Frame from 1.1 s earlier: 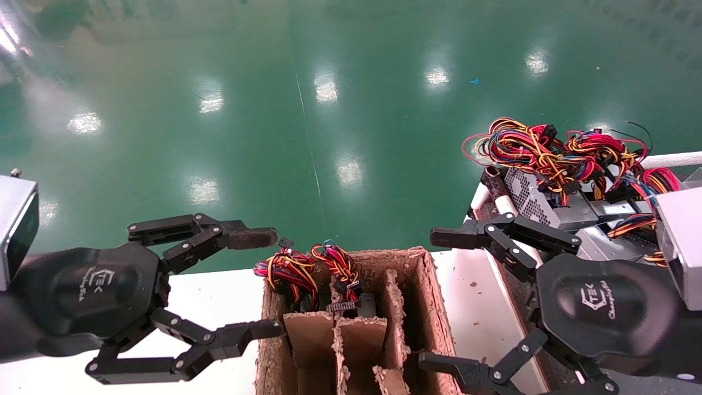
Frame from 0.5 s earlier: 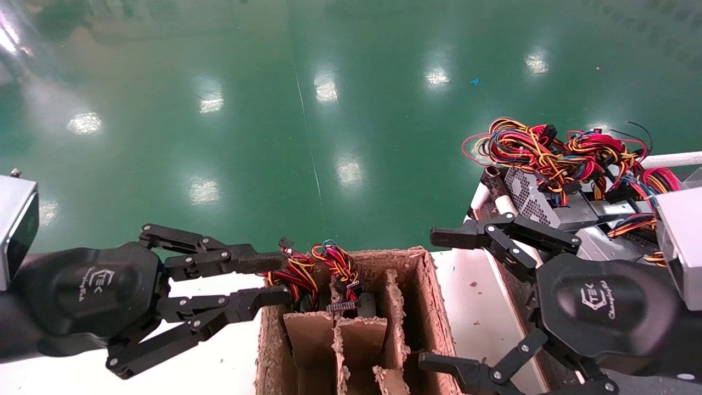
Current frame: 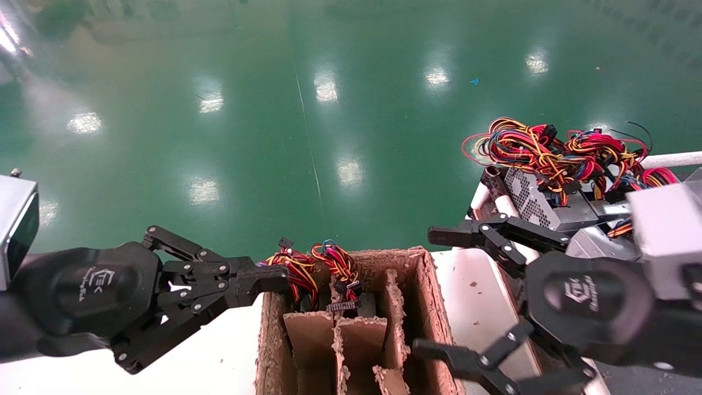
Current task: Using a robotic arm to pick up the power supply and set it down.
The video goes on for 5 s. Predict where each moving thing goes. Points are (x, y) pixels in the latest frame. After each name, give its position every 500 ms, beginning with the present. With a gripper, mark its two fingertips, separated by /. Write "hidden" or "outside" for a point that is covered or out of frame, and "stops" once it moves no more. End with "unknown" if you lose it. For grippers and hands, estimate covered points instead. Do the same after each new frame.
gray power supply with colorful cables: (350, 298) (350, 298) (350, 298) (350, 298) (350, 297) (357, 285) (405, 249) (508, 213) (576, 240) (625, 276) (629, 287)
robot's left gripper: (276, 245)/(276, 234) (276, 246)/(276, 233) (273, 264)/(272, 217) (261, 289)/(262, 200) (253, 300)/(255, 192) stops
robot's right gripper: (418, 340)/(427, 259) (376, 311)/(395, 258) (341, 297)/(364, 254) (327, 282)/(348, 252) (327, 272)/(337, 259) (335, 247)/(339, 242) (405, 167)/(409, 162) (544, 105)/(547, 100) (650, 138)/(654, 132) outside outside

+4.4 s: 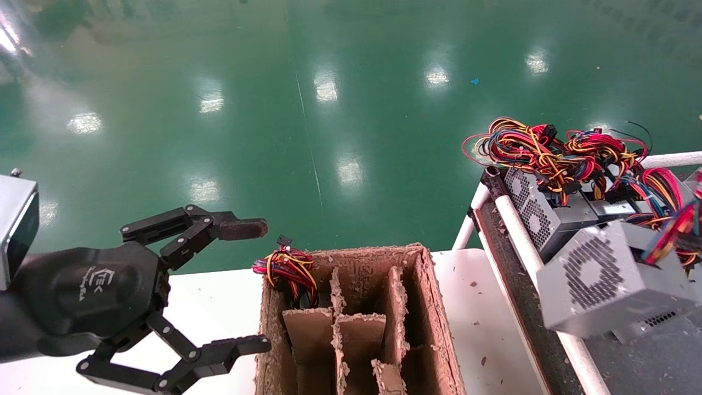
gray power supply with colorful cables: (624, 274) (628, 285) (631, 295) (635, 305) (633, 294) (628, 294) (617, 295) (605, 303) stops
robot's right gripper: outside outside outside outside (687, 221)/(692, 216) (674, 221)/(679, 217) (671, 221)/(680, 213) (659, 212)/(682, 192) (594, 237)/(621, 199) (531, 267)/(552, 213) unknown

